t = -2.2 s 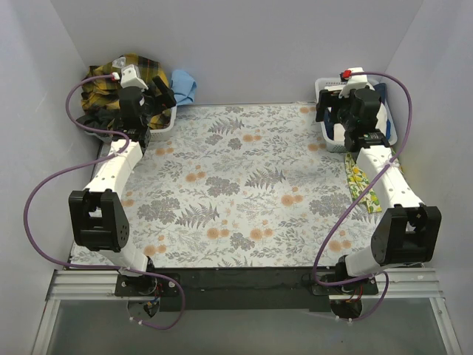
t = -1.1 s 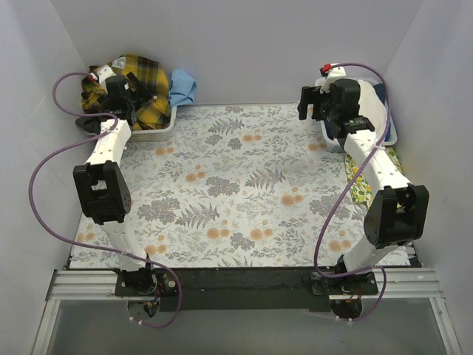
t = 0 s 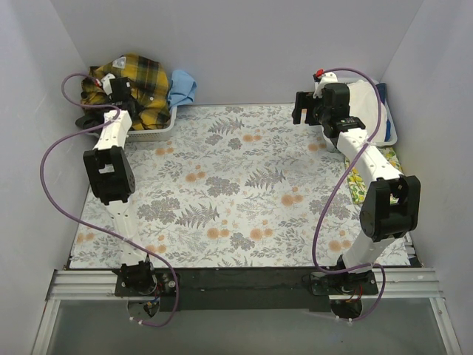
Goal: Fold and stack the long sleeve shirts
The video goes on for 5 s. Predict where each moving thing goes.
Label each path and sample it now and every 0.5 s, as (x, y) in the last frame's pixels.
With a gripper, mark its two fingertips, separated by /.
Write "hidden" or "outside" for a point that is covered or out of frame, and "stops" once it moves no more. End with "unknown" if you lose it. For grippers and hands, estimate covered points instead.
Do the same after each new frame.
yellow plaid shirt: (129, 92) (133, 89) (129, 81) (135, 65) (180, 90) (226, 134) (239, 177) (239, 177) (239, 177) (239, 175) (241, 172)
dark button-up shirt: (100, 120) (91, 103) (92, 105) (122, 124) (132, 123) (134, 119) (140, 126) stops
white plastic basket: (132, 115) (135, 119) (142, 125) stops
robot's left gripper: (135, 111)/(136, 110) (126, 71)/(127, 70) (118, 43)/(119, 42) (102, 10)/(103, 9) outside (203, 15)/(204, 15) (282, 114)/(282, 127) (185, 101)/(206, 97) (156, 109)/(176, 96) (149, 119)/(168, 104) (145, 115)/(163, 99)
robot's right gripper: (294, 113)/(316, 112) (292, 113)/(314, 112) (291, 114)/(313, 113) (288, 114)/(309, 113) (288, 114)/(309, 113) (291, 114)/(313, 113) (325, 102)/(350, 107) (258, 118)/(279, 108) (206, 144)/(218, 129) (201, 167)/(207, 160) (208, 154)/(208, 154)

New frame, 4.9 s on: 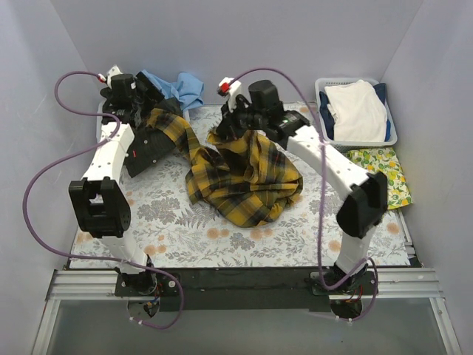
yellow plaid shirt: (238, 173) (245, 173) (241, 182) (242, 180) (241, 163) (245, 149) (289, 174) (280, 184) stops
dark button-up shirt: (140, 126) (140, 126) (140, 126) (141, 126) (145, 129) (147, 128) (149, 127) (149, 127) (147, 122) (143, 114) (139, 103)
robot's left gripper: (143, 109)/(160, 93) (151, 113)/(167, 98) (151, 111)/(167, 97) (151, 113)/(167, 98) (140, 107)/(156, 91) (145, 122)/(161, 108) (149, 136)/(164, 125) (152, 136)/(170, 126) (165, 131)/(166, 130) (139, 92)/(141, 91) (126, 73)/(127, 71)
robot's right gripper: (218, 128)/(218, 128) (277, 96)/(300, 83) (202, 147)/(214, 133) (190, 147)/(190, 147) (206, 105)/(206, 105) (263, 89)/(263, 89) (283, 103)/(283, 103) (266, 119)/(266, 119) (264, 121)/(264, 121) (262, 121)/(262, 121) (257, 120)/(257, 120)

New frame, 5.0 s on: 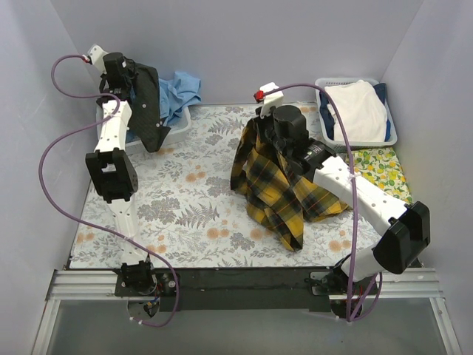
yellow plaid shirt: (279, 184) (279, 184) (279, 183) (279, 181) (279, 181) (279, 181) (279, 181) (278, 180) (276, 179) (274, 177) (272, 176)
dark button-up shirt: (140, 104) (133, 90) (132, 97) (130, 104) stops
robot's left gripper: (126, 73)/(127, 71) (116, 60)/(117, 59) (120, 84)/(135, 68) (170, 80)/(194, 70) (205, 172)/(225, 167) (213, 189)/(232, 186) (234, 173)/(238, 172) (214, 135)/(216, 135) (189, 117)/(191, 116) (185, 116)/(187, 115) (182, 101)/(184, 101)
robot's right gripper: (257, 120)/(257, 120) (256, 122)/(256, 122) (252, 135)/(276, 125) (281, 146)/(305, 140) (286, 166)/(310, 161) (297, 182)/(321, 179) (308, 174)/(333, 173) (294, 190)/(314, 186) (296, 211)/(315, 209) (307, 206)/(325, 206) (307, 212)/(312, 212)

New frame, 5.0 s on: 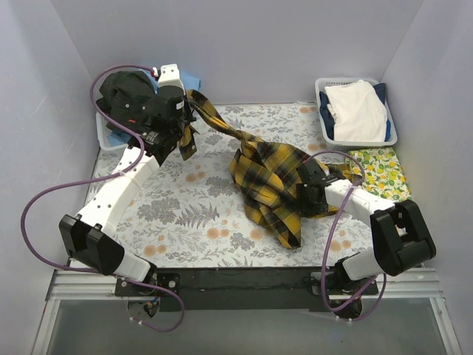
yellow plaid shirt: (273, 177) (255, 161) (247, 152) (224, 164) (240, 191) (253, 187) (252, 180) (251, 185) (251, 192) stops
robot's left gripper: (183, 105)/(184, 105) (169, 78)/(171, 78) (128, 21)/(130, 20) outside outside (183, 40)/(187, 39) (163, 62)/(187, 57) (144, 44)/(174, 39) (176, 86)/(200, 88) (168, 107)/(192, 104) (168, 141)/(189, 133)
robot's right gripper: (304, 214)/(316, 213) (319, 187)/(319, 187) (339, 115)/(339, 115) (368, 98)/(368, 98) (351, 103)/(351, 103) (315, 135)/(315, 135) (316, 99)/(337, 107) (293, 114)/(315, 119) (268, 144)/(288, 144) (257, 156)/(275, 156) (257, 158)/(275, 158)

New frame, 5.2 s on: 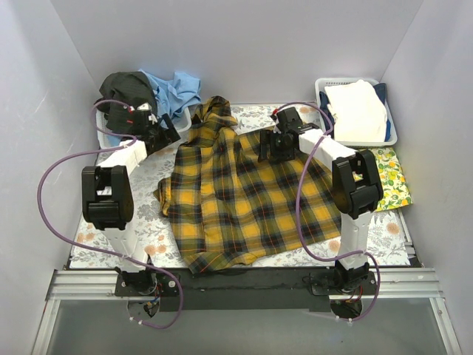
yellow plaid shirt: (251, 192) (251, 192) (249, 190) (244, 181) (239, 172) stops
white plastic basket: (143, 124) (137, 119) (132, 116) stops
robot's left gripper: (158, 147)/(178, 136) (126, 150)/(145, 136) (130, 146)/(150, 131) (179, 183)/(200, 172) (168, 174)/(191, 166) (155, 158)/(178, 149) (142, 180)/(165, 165) (151, 217)/(170, 198) (156, 227)/(168, 211) (158, 220)/(159, 218) (154, 212)/(154, 211)
robot's right gripper: (259, 160)/(277, 160) (260, 160)/(278, 161) (267, 165)/(286, 165) (279, 178)/(299, 176) (278, 177)/(298, 175) (272, 159)/(291, 158) (291, 169)/(313, 169) (302, 189)/(325, 192) (306, 196)/(328, 202) (322, 207)/(341, 216) (329, 215)/(330, 215)

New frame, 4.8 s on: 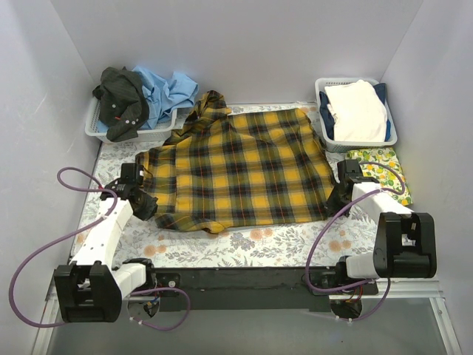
yellow plaid shirt: (238, 170) (237, 170) (235, 159) stops
robot's left gripper: (152, 213)/(153, 212) (142, 213)/(143, 212) (145, 186)/(146, 184) (148, 164)/(157, 155) (141, 167)/(156, 151) (158, 207)/(169, 194) (162, 211)/(169, 202) (165, 204)/(166, 202) (157, 199)/(158, 197) (145, 169)/(147, 168) (197, 132)/(199, 132)
robot's right gripper: (329, 215)/(329, 215) (331, 211)/(331, 211) (332, 175)/(332, 175) (322, 152)/(325, 154) (322, 130)/(333, 134) (311, 158)/(321, 162) stops

